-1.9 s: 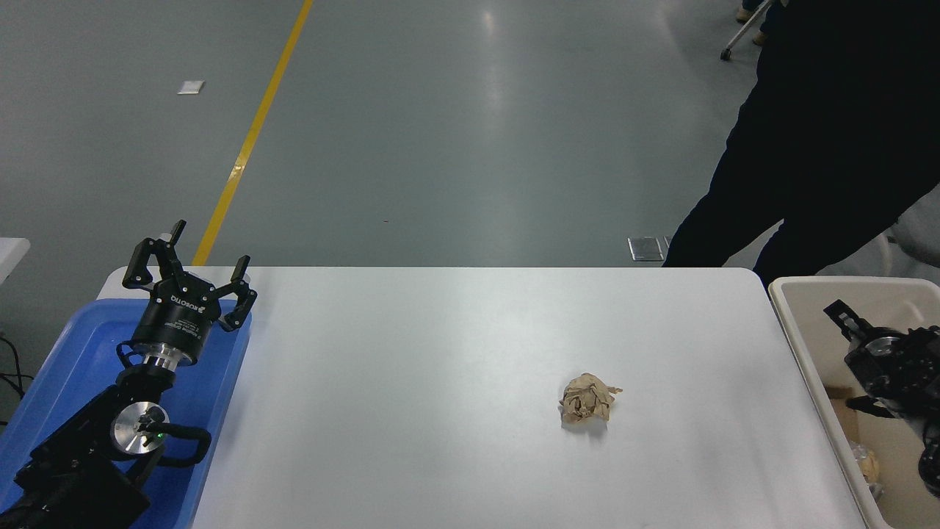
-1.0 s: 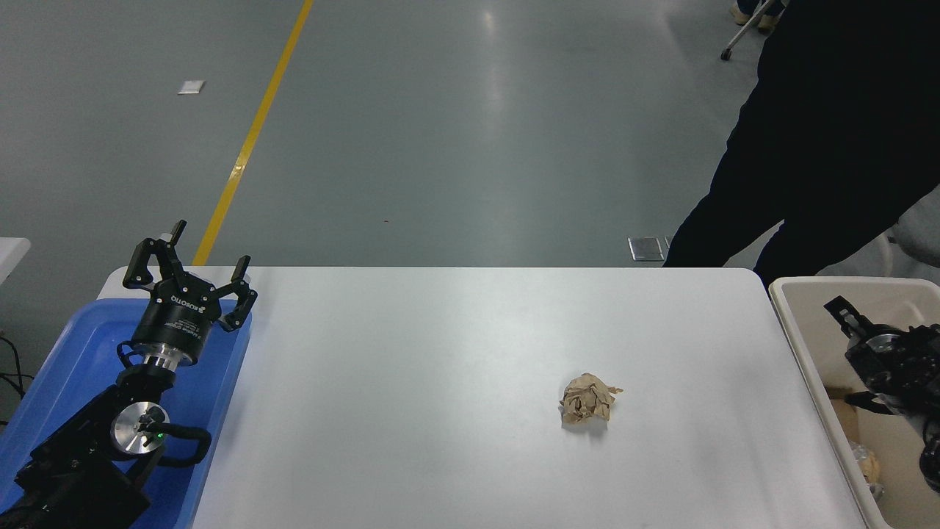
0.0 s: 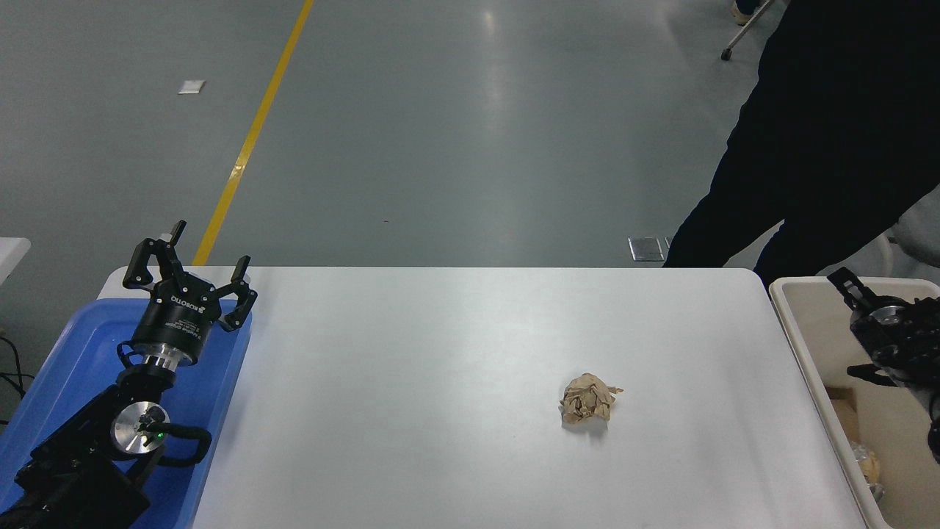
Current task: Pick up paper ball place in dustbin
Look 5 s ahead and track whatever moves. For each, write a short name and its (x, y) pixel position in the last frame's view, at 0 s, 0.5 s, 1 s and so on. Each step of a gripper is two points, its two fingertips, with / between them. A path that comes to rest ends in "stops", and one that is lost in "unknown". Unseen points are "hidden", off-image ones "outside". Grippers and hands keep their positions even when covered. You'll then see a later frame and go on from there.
robot's right gripper: (849, 287)/(890, 334) (818, 247)/(865, 290) (702, 255)/(753, 294) (665, 247)/(731, 278) (647, 245)/(721, 270) (633, 319)/(701, 339) (598, 363)/(655, 387) (584, 372)/(635, 402) (578, 379)/(625, 412) (592, 398)/(592, 398) (596, 385)/(596, 385)

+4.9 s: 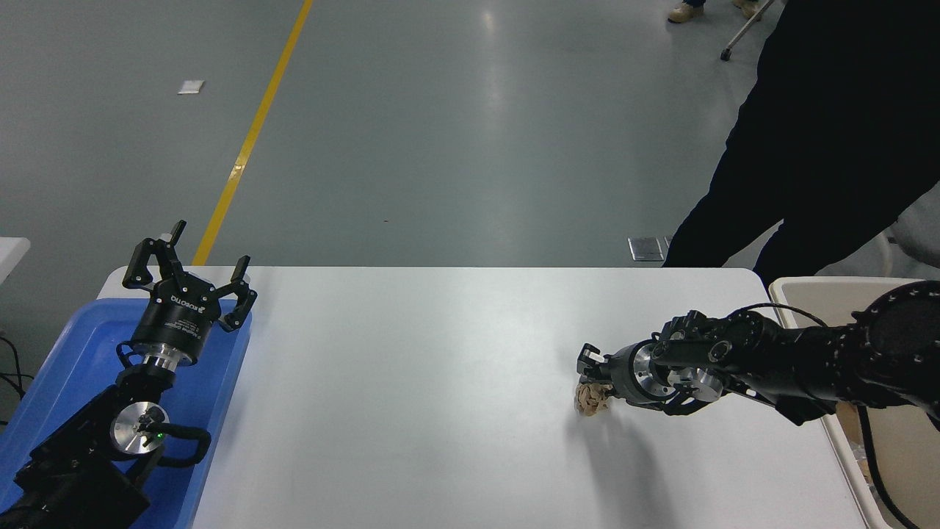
crumpled brown paper ball: (595, 395) (628, 365) (680, 264) (699, 215) (718, 178) (750, 200) (860, 241) (928, 309) (939, 370) (917, 383) (885, 448)
robot's right gripper: (595, 387)/(595, 387) (629, 355)/(629, 355) (678, 258)/(678, 258) (709, 170)/(709, 170) (716, 163)/(716, 163) (755, 192)/(755, 192) (889, 232)/(889, 232) outside outside (937, 348)/outside (935, 305)/outside

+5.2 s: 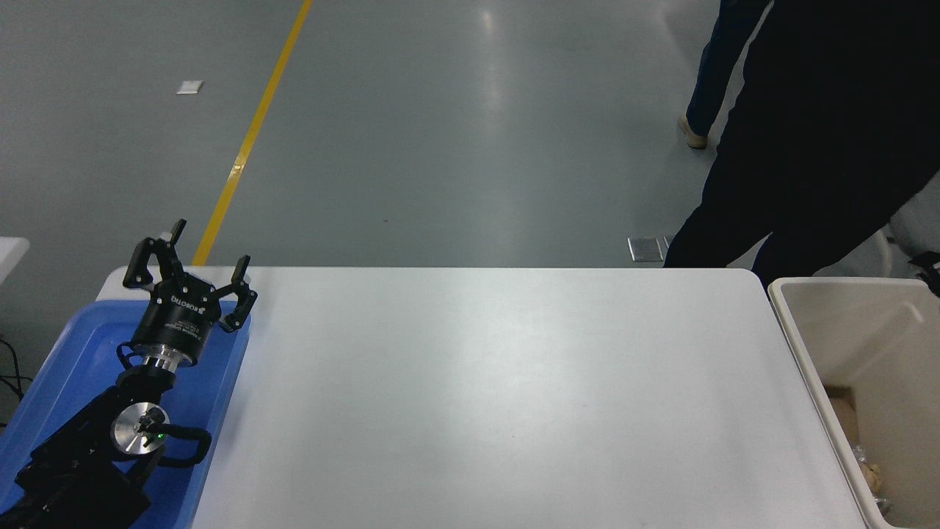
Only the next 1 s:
robot's right gripper: (913, 247)/outside (775, 167)/(834, 209) (720, 243)/(798, 264)

